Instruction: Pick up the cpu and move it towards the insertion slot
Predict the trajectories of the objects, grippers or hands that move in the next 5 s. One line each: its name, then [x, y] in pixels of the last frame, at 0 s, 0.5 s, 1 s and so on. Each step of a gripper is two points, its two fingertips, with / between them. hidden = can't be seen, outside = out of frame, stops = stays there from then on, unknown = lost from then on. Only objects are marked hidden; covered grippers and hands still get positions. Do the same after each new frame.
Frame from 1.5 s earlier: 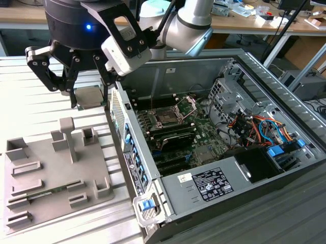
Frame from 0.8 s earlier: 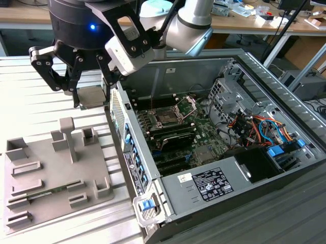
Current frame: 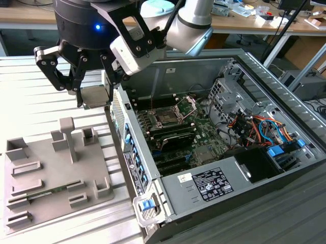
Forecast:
square silver CPU: [95, 97] [97, 96] [100, 96] [102, 96] [104, 95] [106, 95] [109, 95] [112, 94] [114, 94] [116, 94] [117, 94]
black two-finger gripper: [79, 106]/[111, 100] [82, 105]/[113, 100] [85, 105]/[115, 100] [87, 105]/[117, 100] [89, 105]/[119, 99] [91, 104]/[121, 99] [94, 104]/[124, 98] [97, 104]/[127, 98] [99, 103]/[129, 98] [101, 103]/[131, 97] [102, 103]/[132, 97]

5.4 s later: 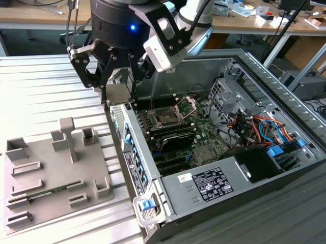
square silver CPU: [118, 94] [119, 93] [121, 93] [123, 93] [127, 93] [134, 91] [136, 91] [138, 91] [140, 90] [142, 90] [144, 90]
black two-finger gripper: [103, 103]/[132, 97] [105, 102]/[134, 97] [106, 102]/[136, 96] [108, 102]/[137, 96] [112, 101]/[141, 96] [120, 100]/[148, 95] [122, 100]/[150, 94] [125, 99]/[152, 94] [127, 99]/[154, 94] [129, 99]/[156, 93] [131, 99]/[157, 93]

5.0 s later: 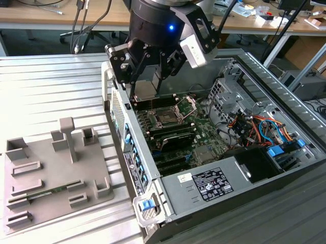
square silver CPU: [144, 90] [147, 89] [148, 89] [151, 88] [154, 88] [157, 87] [159, 87] [161, 87] [163, 86] [164, 86] [166, 85]
black two-finger gripper: [131, 99]/[157, 93] [133, 98]/[159, 92] [135, 98]/[161, 92] [138, 97]/[164, 91] [141, 96]/[167, 90] [144, 95]/[169, 90] [146, 95]/[171, 89] [148, 94]/[172, 89] [150, 94]/[174, 89] [152, 94]/[176, 89] [153, 94]/[177, 88]

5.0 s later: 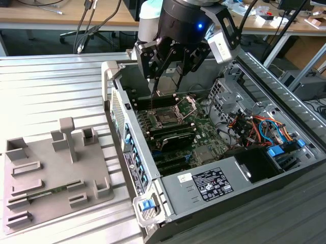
square silver CPU: [166, 85] [167, 85] [169, 85] [170, 85] [172, 85] [173, 84] [175, 84] [176, 84] [178, 84] stops
black two-finger gripper: [153, 94]/[177, 88] [155, 93]/[179, 88] [156, 93]/[180, 88] [158, 93]/[181, 88] [159, 93]/[183, 87] [161, 92]/[184, 87] [162, 92]/[185, 87] [164, 92]/[187, 87] [166, 91]/[188, 86] stops

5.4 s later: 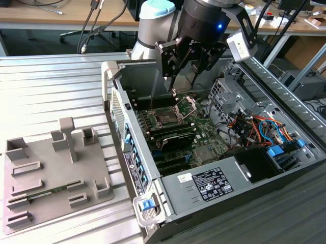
square silver CPU: [181, 83] [183, 83] [184, 83] [185, 83] [187, 83] [188, 83] [190, 82] [191, 82] [193, 82] [195, 82] [197, 82]
black two-finger gripper: [170, 91]/[192, 86] [171, 91]/[193, 86] [172, 91]/[194, 86] [173, 91]/[195, 85] [175, 90]/[197, 85] [177, 90]/[198, 85] [179, 90]/[199, 85] [180, 90]/[201, 85] [182, 89]/[203, 85] [184, 89]/[204, 84] [186, 89]/[206, 84]

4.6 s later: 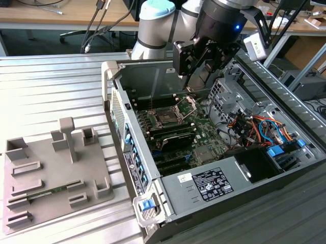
square silver CPU: [195, 82] [197, 82] [198, 82] [199, 83] [199, 83] [200, 83] stops
black two-finger gripper: [184, 89]/[205, 84] [186, 89]/[206, 84] [187, 89]/[207, 85] [187, 90]/[208, 85] [188, 90]/[209, 85] [189, 90]/[209, 85] [189, 90]/[210, 85] stops

